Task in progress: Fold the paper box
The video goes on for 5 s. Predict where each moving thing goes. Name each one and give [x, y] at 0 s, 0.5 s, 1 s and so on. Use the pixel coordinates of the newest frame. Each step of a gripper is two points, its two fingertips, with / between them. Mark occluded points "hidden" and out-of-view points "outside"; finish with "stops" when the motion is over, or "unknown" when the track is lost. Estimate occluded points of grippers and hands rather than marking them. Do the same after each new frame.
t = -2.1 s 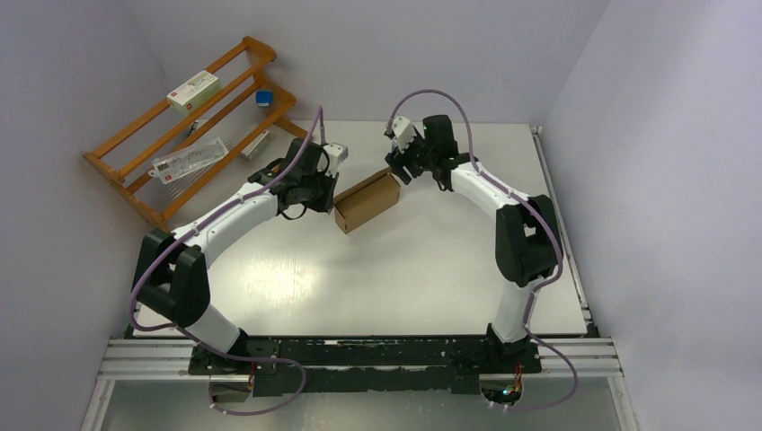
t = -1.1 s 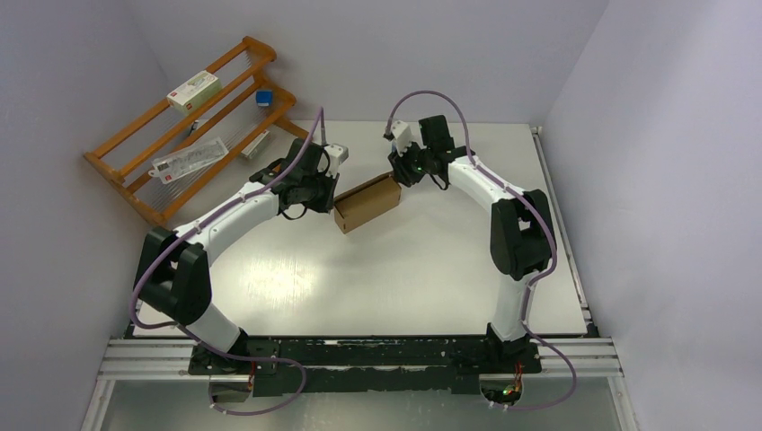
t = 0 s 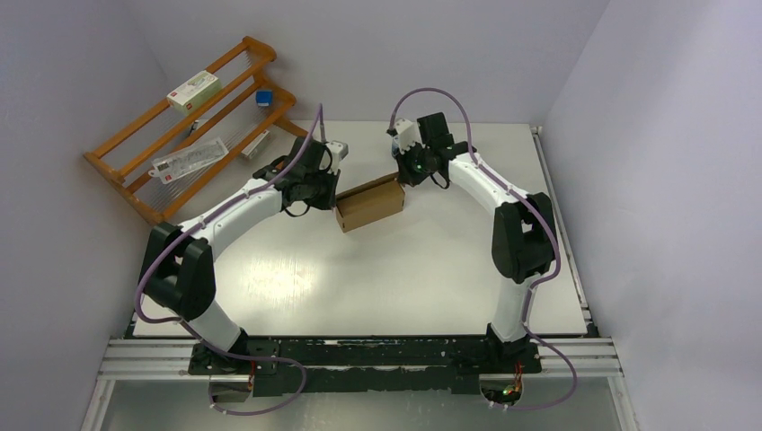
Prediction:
brown cardboard box: [370, 202] [370, 204] [369, 206] [367, 209] [364, 209] [361, 210] stops
robot's right gripper: [400, 180]/[400, 180] [401, 179]/[401, 179] [400, 187]/[401, 187] [398, 194]/[399, 194] [395, 199]/[395, 199] stops

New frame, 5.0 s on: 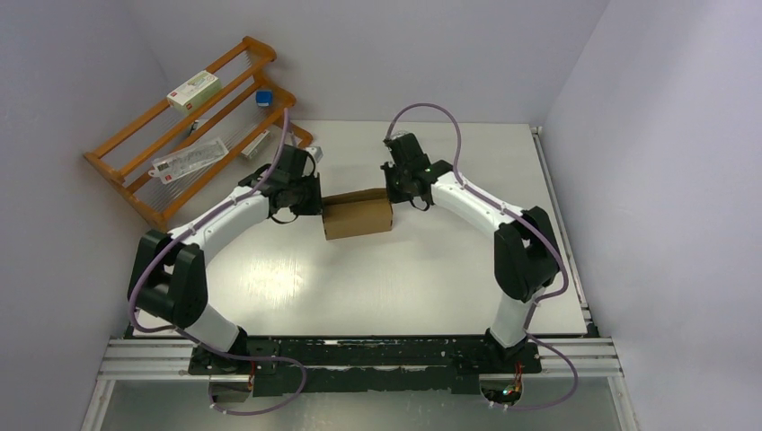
robot's left gripper: [323, 212]/[325, 212] [324, 214]/[325, 214] [321, 217]/[325, 217] [307, 212]/[320, 212] [304, 203]/[316, 200] [311, 206]/[319, 204] [313, 223]/[321, 221] [305, 204]/[321, 196] [311, 213]/[323, 202] [318, 214]/[324, 207] [312, 225]/[319, 219]
robot's right gripper: [389, 198]/[390, 198] [390, 201]/[390, 201] [393, 198]/[405, 197] [388, 180]/[400, 180] [381, 174]/[392, 175] [381, 184]/[389, 185] [383, 195]/[389, 195] stops

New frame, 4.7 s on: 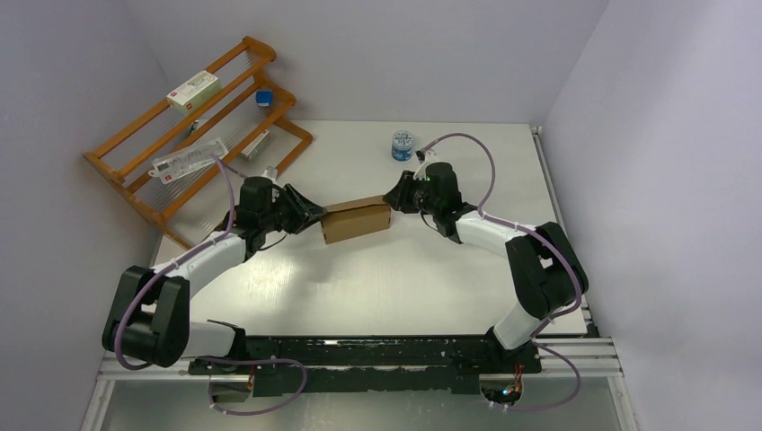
robot's left gripper: [318, 217]/[324, 211] [307, 231]/[315, 225] [302, 226]/[317, 215] [313, 223]/[321, 214] [315, 226]/[322, 221] [316, 226]/[319, 224] [319, 223]/[322, 222] [324, 220]/[327, 218] [312, 226]/[323, 221] [323, 232]/[331, 228] [327, 228]/[332, 225]
robot's right gripper: [384, 198]/[390, 198] [383, 200]/[388, 200] [382, 202]/[389, 202] [381, 204]/[387, 204] [384, 210]/[388, 210] [385, 213]/[388, 213] [387, 214]/[389, 214] [392, 212]/[395, 212] stops

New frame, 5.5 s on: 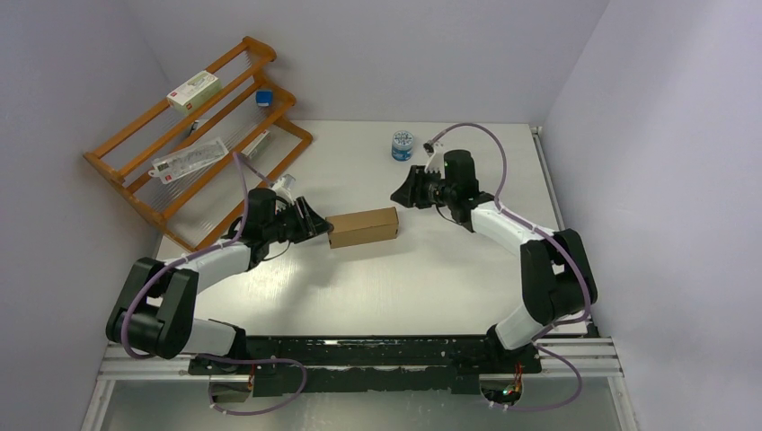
robot's left gripper: [323, 230]/[332, 227] [326, 238]/[332, 236] [323, 263]/[330, 261] [317, 240]/[327, 237] [330, 233]/[336, 231] [332, 224]/[343, 220] [273, 197]/[303, 189] [216, 194]/[254, 192] [199, 213]/[238, 206] stops
robot's right gripper: [391, 197]/[400, 196] [390, 220]/[396, 219] [394, 248]/[400, 247] [393, 227]/[401, 226] [389, 217]/[395, 217] [398, 204]/[407, 205] [429, 182]/[448, 182] [470, 185]/[506, 192] [480, 199]/[517, 206] [475, 200]/[512, 205] [471, 201]/[508, 205]

